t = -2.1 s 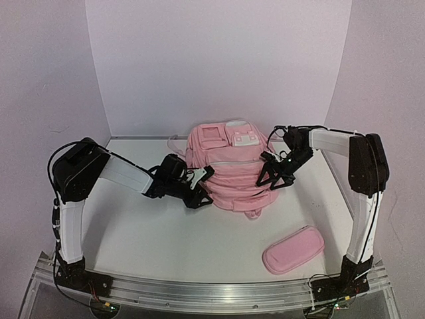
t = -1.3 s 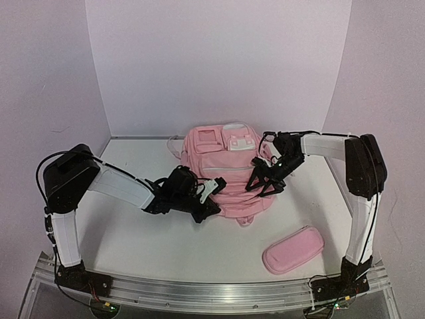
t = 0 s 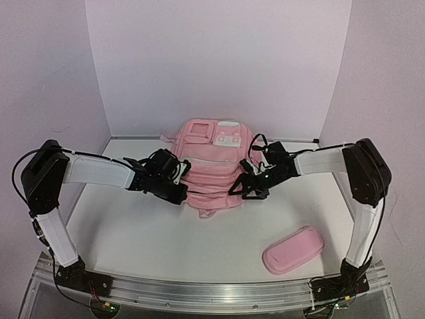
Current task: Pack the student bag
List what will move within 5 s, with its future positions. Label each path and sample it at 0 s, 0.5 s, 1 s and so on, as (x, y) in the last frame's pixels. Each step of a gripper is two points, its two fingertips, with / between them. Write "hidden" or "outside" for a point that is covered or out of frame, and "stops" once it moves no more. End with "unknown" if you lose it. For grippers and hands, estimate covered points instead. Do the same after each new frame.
left gripper: (187, 196)/(184, 199) (201, 198)/(199, 201) (216, 200)/(213, 203) (237, 199)/(234, 201) (213, 186)/(210, 189) (194, 177)/(191, 180) (196, 185)/(194, 187) (203, 192)/(201, 195) (209, 193)/(207, 196) (211, 192)/(208, 195) (209, 190)/(206, 192)
right gripper: (228, 193)/(242, 197) (228, 184)/(241, 189) (227, 174)/(239, 181) (244, 182)/(247, 186) (235, 197)/(238, 200) (227, 203)/(230, 205) (230, 197)/(232, 200) (230, 197)/(232, 200) (226, 204)/(229, 207) (224, 202)/(227, 205) (232, 196)/(235, 199)

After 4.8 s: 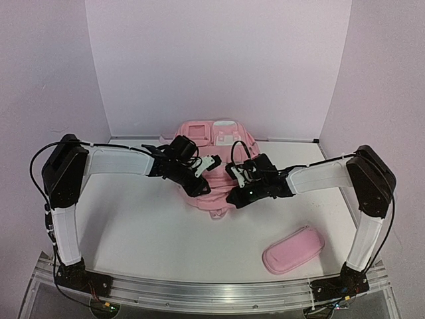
pink backpack: (216, 164) (216, 164) (214, 165) (214, 165) (207, 174) (199, 176) (197, 179) (197, 180) (199, 177) (205, 167) (211, 133)
left gripper: (211, 191)/(209, 193) (207, 190)/(204, 192) (209, 197)/(206, 200) (218, 188)/(215, 191) (191, 200)/(189, 202) (175, 201)/(172, 203) (168, 199)/(163, 203) (159, 190)/(150, 199) (153, 196)/(137, 211) (158, 173)/(153, 178) (163, 132)/(160, 136)
right gripper: (226, 199)/(228, 202) (239, 193)/(242, 196) (240, 195)/(243, 198) (237, 195)/(240, 198) (249, 188)/(252, 191) (243, 197)/(245, 199) (233, 157)/(237, 160) (225, 127)/(230, 131) (224, 145)/(230, 148) (237, 140)/(240, 143) (249, 110)/(252, 113)

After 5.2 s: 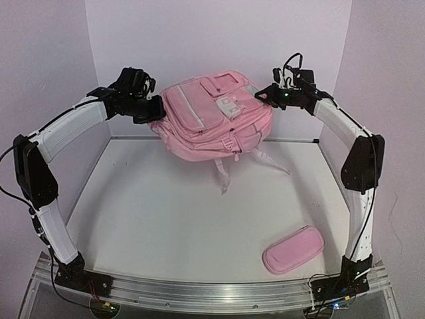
pink backpack: (214, 116) (224, 167) (227, 176) (231, 177) (230, 177) (232, 167) (233, 160) stops
left gripper: (165, 114)/(162, 118) (177, 175)/(174, 178) (190, 200)/(186, 201) (207, 195)/(198, 194) (211, 177)/(198, 177) (192, 167)/(177, 171) (193, 161)/(177, 166) (230, 167)/(218, 169) (235, 172)/(226, 174) (239, 177)/(227, 177) (243, 178)/(233, 178)
right gripper: (254, 95)/(257, 98) (257, 137)/(260, 140) (252, 140)/(256, 143) (256, 142)/(265, 145) (266, 153)/(273, 156) (268, 163)/(275, 166) (269, 163)/(276, 166) (267, 147)/(273, 150) (269, 149)/(277, 153) (279, 147)/(294, 154) (272, 161)/(287, 167)

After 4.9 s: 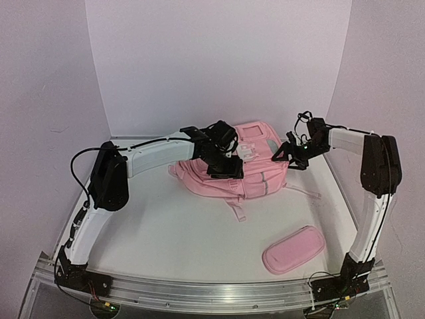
pink pencil case: (294, 250) (294, 250) (294, 250) (294, 250) (294, 250) (294, 250) (294, 250) (294, 250) (292, 251) (272, 235) (248, 214)
left gripper: (243, 177)/(232, 177) (241, 180)/(236, 180) (235, 180)/(232, 181) (231, 183)/(228, 184) (201, 181)/(197, 183) (192, 170)/(189, 173) (195, 167)/(189, 169) (200, 175)/(183, 177) (202, 184)/(178, 185) (211, 190)/(187, 191) (222, 195)/(200, 197)
right gripper: (272, 159)/(288, 167) (272, 163)/(286, 169) (272, 165)/(285, 169) (272, 165)/(284, 169) (274, 165)/(286, 169) (277, 164)/(288, 167) (285, 169)/(296, 174) (305, 199)/(314, 212) (310, 223)/(320, 243) (288, 216)/(296, 227) (266, 204)/(270, 204)

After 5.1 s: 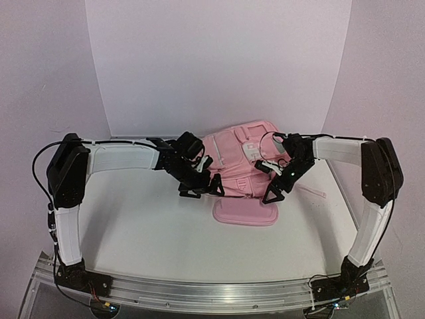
pink backpack: (241, 160) (241, 160) (241, 160) (241, 160) (241, 160) (241, 160) (241, 160) (239, 159) (237, 158) (235, 157) (231, 156)
pink pencil case: (245, 211) (246, 214) (246, 216) (273, 209) (293, 205) (297, 206) (295, 205) (290, 200) (284, 195) (279, 194) (272, 192)
left gripper: (224, 195)/(201, 197) (226, 199)/(208, 201) (227, 202)/(215, 205) (220, 179)/(203, 186) (218, 168)/(196, 176) (227, 181)/(204, 184) (226, 183)/(203, 185) (225, 182)/(202, 184) (225, 182)/(201, 183) (231, 182)/(209, 182) (249, 190)/(231, 188)
right gripper: (263, 203)/(267, 201) (266, 207)/(269, 207) (269, 213)/(272, 214) (272, 177)/(275, 179) (282, 156)/(286, 159) (305, 178)/(313, 183) (306, 195)/(320, 207) (300, 185)/(311, 198) (293, 175)/(302, 188) (284, 172)/(294, 185) (277, 169)/(286, 181)

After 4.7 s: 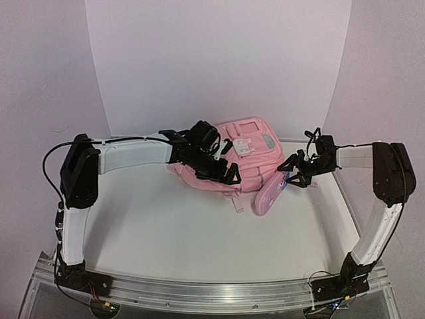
pink pencil case: (272, 192) (272, 192) (272, 191) (263, 188) (214, 169) (147, 145) (137, 150) (135, 150) (140, 159) (145, 162) (143, 162)
left gripper: (240, 182)/(220, 180) (257, 198)/(240, 196) (274, 203)/(258, 201) (261, 200)/(247, 200) (213, 179)/(201, 183) (150, 151)/(139, 160) (141, 154)/(131, 163) (140, 154)/(129, 163) (143, 164)/(132, 172) (147, 166)/(135, 175) (145, 168)/(134, 176)
right gripper: (277, 169)/(286, 181) (277, 169)/(286, 181) (276, 167)/(285, 179) (278, 151)/(289, 161) (245, 147)/(253, 153) (196, 151)/(199, 154) (184, 166)/(188, 169) (189, 174)/(193, 177) (211, 166)/(215, 169) (203, 158)/(206, 162) (196, 169)/(199, 173)

